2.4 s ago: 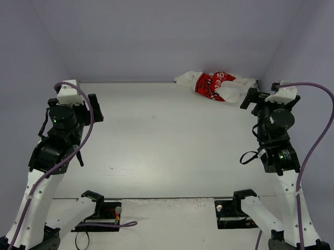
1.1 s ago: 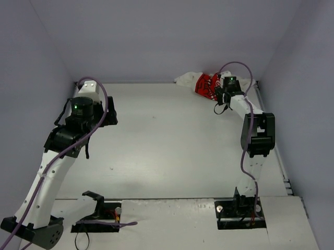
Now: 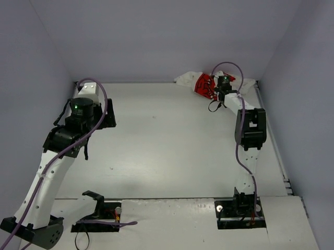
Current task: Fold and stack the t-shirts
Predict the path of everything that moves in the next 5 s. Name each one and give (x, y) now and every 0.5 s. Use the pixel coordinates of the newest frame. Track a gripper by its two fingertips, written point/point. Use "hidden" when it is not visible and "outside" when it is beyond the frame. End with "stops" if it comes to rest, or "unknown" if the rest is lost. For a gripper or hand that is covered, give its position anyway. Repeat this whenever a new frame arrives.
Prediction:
white t-shirt with red Coca-Cola print: (216, 85) (201, 77) (181, 136) (181, 136) (179, 132) (168, 102) (162, 109) (164, 120) (165, 125) (166, 124) (168, 120)
robot's left gripper: (91, 117)/(113, 115) (87, 110)/(109, 107) (102, 120)/(122, 116) (129, 142)/(142, 137) (146, 136)/(147, 135) (107, 52)/(109, 51) (115, 104)/(116, 103) (113, 135)/(120, 133) (113, 143)/(128, 137) (112, 161)/(125, 154) (120, 129)/(122, 128)
robot's right gripper: (228, 96)/(230, 96) (231, 43)/(234, 42) (228, 115)/(230, 114) (225, 117)/(226, 116) (223, 117)/(224, 117) (234, 44)/(236, 44) (224, 92)/(226, 92) (213, 133)/(219, 134) (211, 129)/(227, 129) (215, 129)/(231, 131) (220, 137)/(227, 139)

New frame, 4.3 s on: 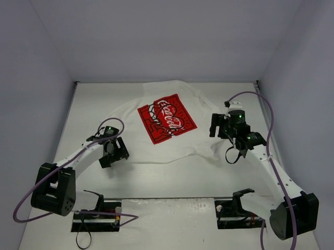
white t-shirt with red Coca-Cola print: (165, 125) (167, 121) (169, 119) (171, 118) (170, 117) (170, 117) (170, 118) (170, 118) (170, 118) (167, 125) (166, 128)
robot's left gripper: (110, 165)/(125, 157) (120, 148)/(122, 148) (120, 106)/(124, 105) (119, 117)/(130, 114) (117, 117)/(127, 112) (117, 119)/(124, 116) (120, 111)/(128, 107) (129, 110)/(131, 109) (120, 109)/(122, 109) (108, 149)/(109, 149) (107, 132)/(118, 129)
robot's right gripper: (211, 129)/(227, 129) (219, 135)/(233, 139) (220, 137)/(222, 137) (216, 134)/(224, 137) (216, 137)/(225, 139) (219, 139)/(220, 139) stops

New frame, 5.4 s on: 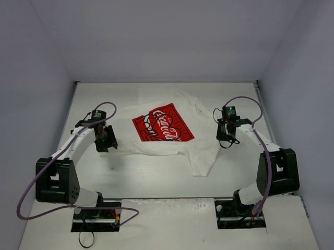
white t-shirt with red Coca-Cola print: (166, 128) (166, 128) (166, 127) (161, 115) (158, 87) (169, 76) (168, 68) (169, 64) (179, 83) (173, 130) (173, 141)
robot's left gripper: (107, 150)/(115, 147) (112, 145)/(118, 141) (115, 144)/(116, 143) (97, 113)/(98, 112) (81, 49)/(82, 47) (71, 43)/(72, 41) (86, 42)/(87, 40) (86, 22)/(86, 20) (101, 94)/(102, 93) (106, 142)/(107, 141) (107, 149)/(108, 148)
robot's right gripper: (218, 139)/(220, 139) (218, 138)/(220, 138) (218, 139)/(220, 139) (220, 121)/(221, 121) (240, 54)/(242, 54) (265, 43)/(268, 43) (241, 31)/(243, 31) (232, 8)/(234, 8) (227, 88)/(229, 88) (224, 138)/(225, 139) (222, 148)/(224, 149)

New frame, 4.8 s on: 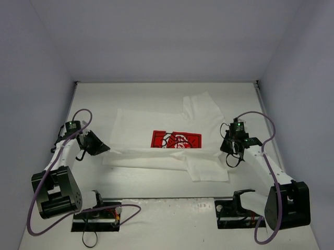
white t-shirt with red Coca-Cola print: (173, 141) (174, 141) (175, 117) (173, 109) (171, 115) (172, 119) (173, 123) (174, 125) (175, 127) (175, 125) (176, 123)
robot's left gripper: (107, 149)/(108, 148) (111, 146)/(112, 145) (125, 124)/(126, 123) (106, 113)/(107, 112) (109, 150)/(110, 148) (109, 148)/(110, 147) (107, 143)/(108, 142) (107, 144)/(108, 143) (106, 148)/(107, 147) (107, 141)/(108, 140) (111, 139)/(112, 138)
robot's right gripper: (222, 149)/(223, 149) (221, 147)/(222, 147) (213, 123)/(215, 123) (221, 107)/(222, 108) (225, 142)/(226, 142) (228, 145)/(229, 146) (229, 149)/(231, 150) (230, 156)/(231, 157) (232, 155)/(233, 156) (231, 146)/(232, 147) (229, 145)/(231, 145)

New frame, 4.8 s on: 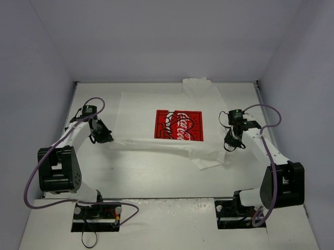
robot's left gripper: (110, 140)/(111, 139) (113, 135)/(114, 134) (108, 128)/(113, 124) (116, 126)/(124, 122) (153, 146)/(161, 145) (183, 159)/(192, 158) (195, 161)/(204, 160) (199, 164)/(201, 164) (198, 163)/(199, 163) (197, 129)/(199, 129) (196, 120)/(197, 120)
robot's right gripper: (230, 144)/(232, 145) (229, 142)/(231, 142) (232, 137)/(239, 139) (229, 132)/(240, 136) (220, 148)/(233, 154) (227, 152)/(242, 163) (226, 156)/(239, 166) (223, 161)/(234, 171) (226, 165)/(227, 166) (227, 133)/(229, 134) (224, 119)/(225, 119)

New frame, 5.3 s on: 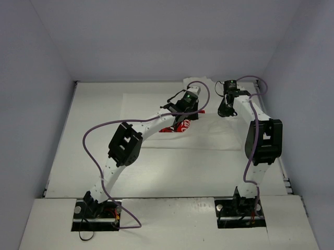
robot's left gripper: (196, 117)/(197, 117) (193, 112)/(195, 113) (170, 102)/(180, 102) (117, 128)/(127, 125) (112, 136)/(123, 133) (109, 140)/(120, 137) (109, 141)/(117, 139) (116, 137)/(122, 135) (120, 132)/(122, 132) (121, 123)/(122, 123) (112, 126)/(119, 124)
robot's right gripper: (223, 115)/(224, 116) (220, 109)/(223, 111) (219, 96)/(227, 98) (206, 115)/(208, 115) (203, 123)/(205, 123) (201, 110)/(203, 110) (183, 100)/(188, 99) (180, 131)/(184, 130) (171, 134)/(174, 133) (162, 141)/(164, 140) (158, 135)/(161, 133)

